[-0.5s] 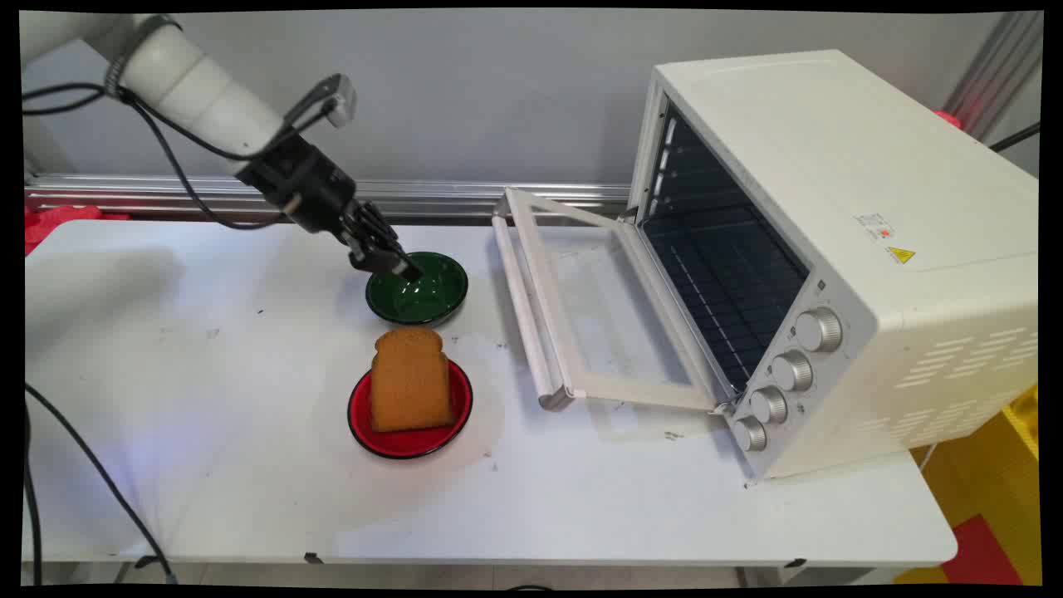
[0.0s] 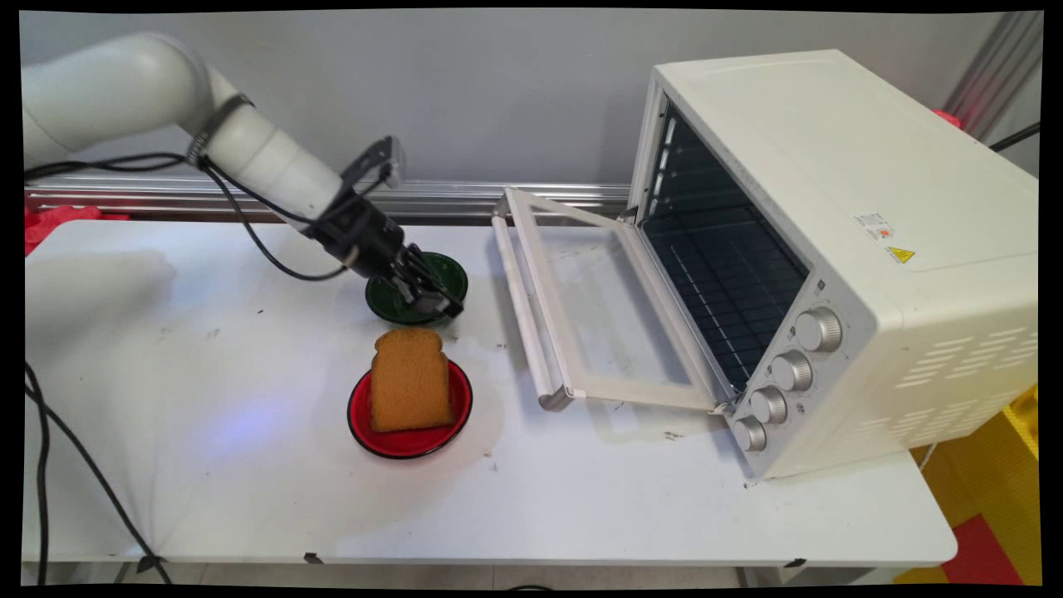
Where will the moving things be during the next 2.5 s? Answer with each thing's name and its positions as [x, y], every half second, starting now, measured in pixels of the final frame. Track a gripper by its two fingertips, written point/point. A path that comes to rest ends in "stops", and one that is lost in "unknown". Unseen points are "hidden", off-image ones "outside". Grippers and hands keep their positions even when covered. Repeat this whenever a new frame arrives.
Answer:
white oven door with glass window: [605, 306] [605, 306] [605, 306] [615, 296] [632, 280] [649, 264]
black robot gripper: [453, 316]/[460, 307] [483, 328]/[489, 320] [510, 330]/[513, 322] [534, 307]/[536, 299] [558, 271]/[559, 263] [582, 235]/[583, 227]

